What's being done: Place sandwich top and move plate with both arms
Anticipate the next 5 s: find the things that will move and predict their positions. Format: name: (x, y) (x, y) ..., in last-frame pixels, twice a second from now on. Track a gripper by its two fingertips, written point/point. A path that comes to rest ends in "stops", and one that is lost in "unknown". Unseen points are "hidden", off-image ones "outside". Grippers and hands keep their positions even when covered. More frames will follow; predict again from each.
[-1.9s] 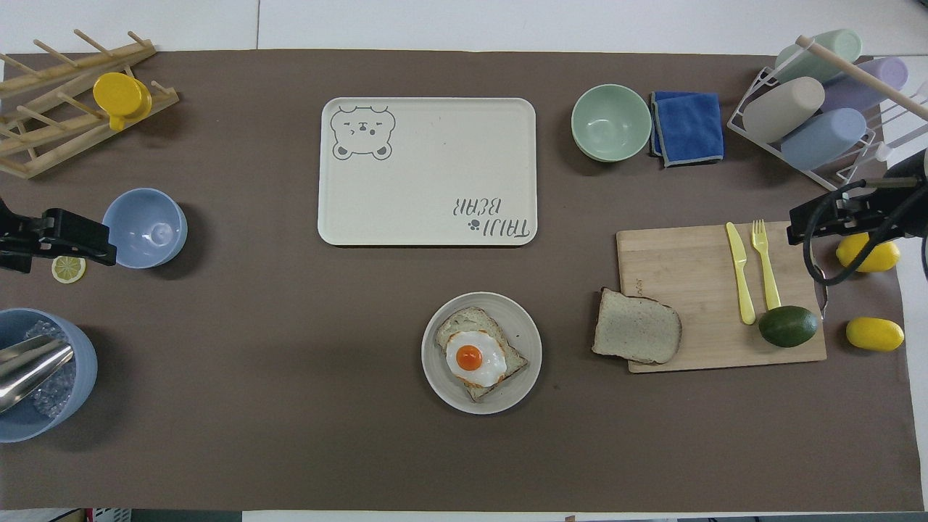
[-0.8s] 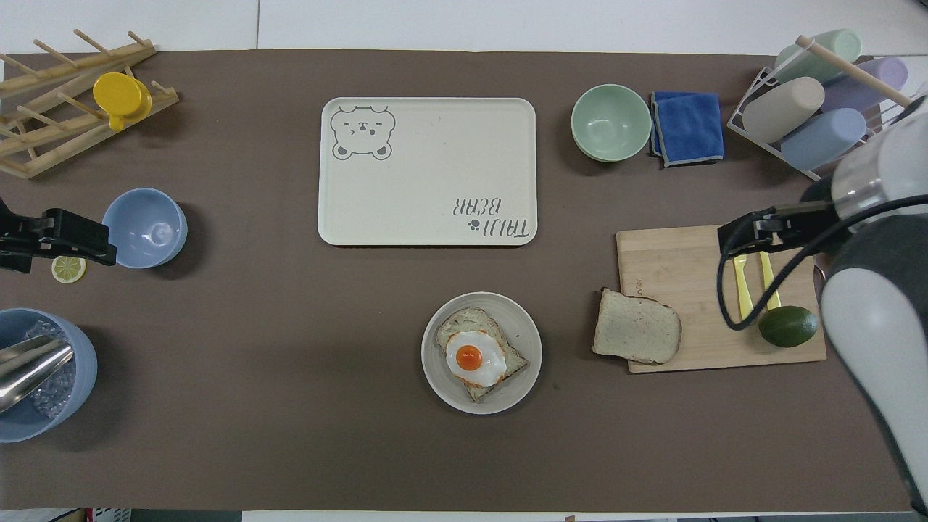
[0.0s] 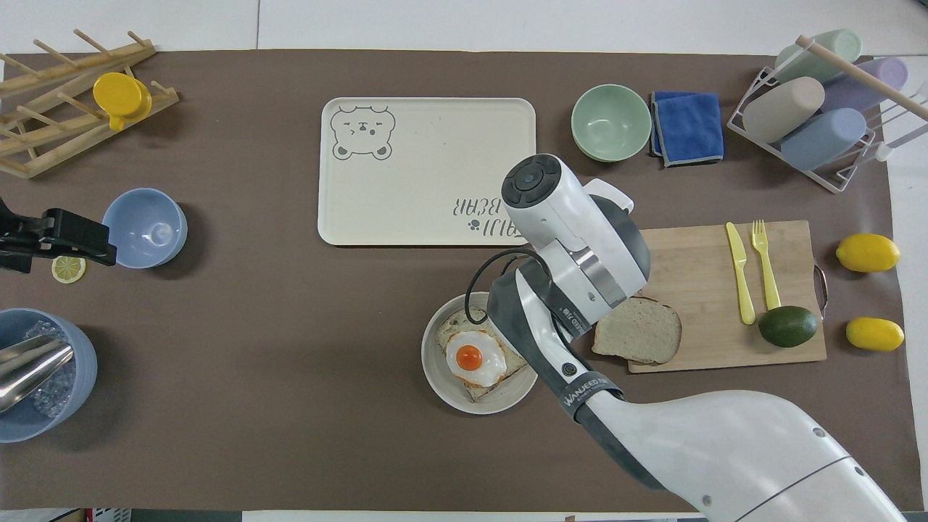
plain bread slice: (635, 326) (635, 326) (639, 328) (614, 322) (531, 345) (486, 364) (487, 342) hidden (487, 338) stops
robot's left gripper: (106, 254)/(25, 262) (106, 254)/(25, 262) (106, 254)/(25, 262) (106, 254)/(25, 262) (106, 254)/(25, 262) (106, 254)/(25, 262) (107, 254)/(26, 262) (106, 254)/(25, 262) (196, 289)/(125, 301) (348, 342)/(294, 351) (433, 364)/(391, 370)
robot's right gripper: (626, 278)/(573, 283) (640, 300)/(588, 306) (641, 311)/(596, 317) (618, 314)/(604, 317) (525, 321)/(520, 322) (464, 355)/(460, 357) (460, 341)/(454, 344) (508, 271)/(456, 279) (726, 216)/(652, 210) (898, 225)/(817, 232) (910, 248)/(831, 252)

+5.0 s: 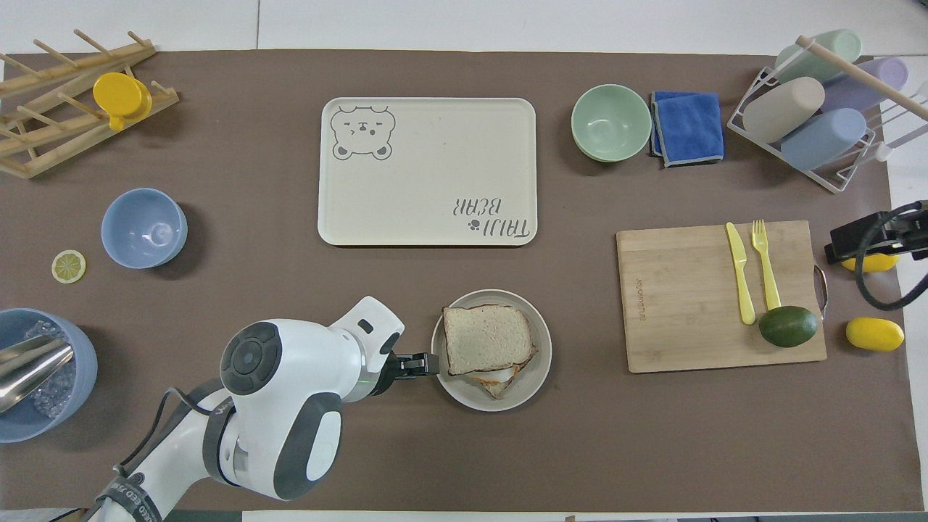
plain bread slice: (487, 338) (487, 338) (487, 338) (487, 338) (483, 332) (454, 288) (404, 199) (409, 162) stops
round white plate: (492, 349) (492, 349) (492, 349) (492, 349) (488, 345) (460, 305) (414, 219) (415, 183) stops
bread slice with fried egg: (490, 351) (490, 351) (490, 351) (490, 351) (487, 345) (460, 306) (415, 221) (417, 184) stops
robot's left gripper: (434, 364)/(393, 370) (444, 363)/(414, 369) (446, 357)/(421, 363) (445, 356)/(428, 361) (441, 358)/(440, 359) (402, 312)/(400, 312) (354, 229)/(352, 230) (365, 197)/(364, 197) (369, 196)/(368, 196) (345, 181)/(323, 193) (201, 184)/(147, 204)

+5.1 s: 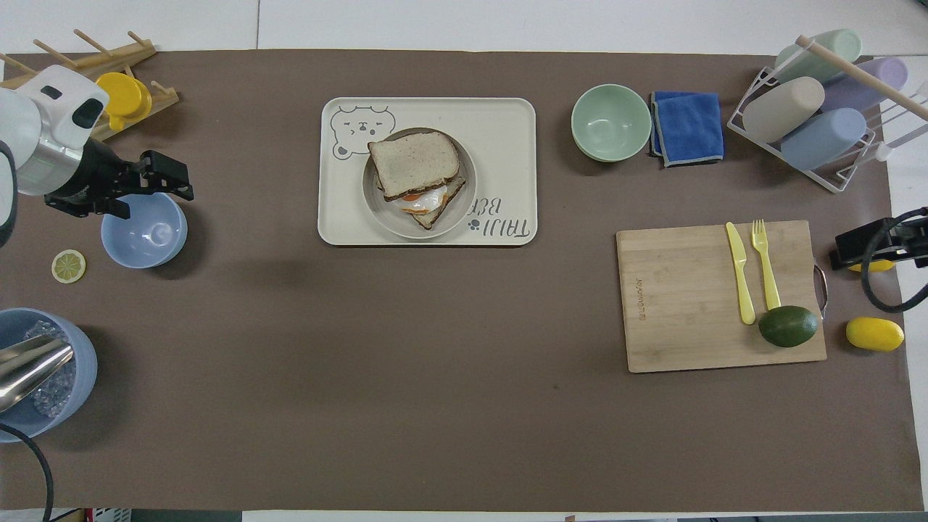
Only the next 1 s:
robot's left gripper: (185, 192)/(126, 209) (84, 250)/(6, 258) (92, 267)/(12, 269)

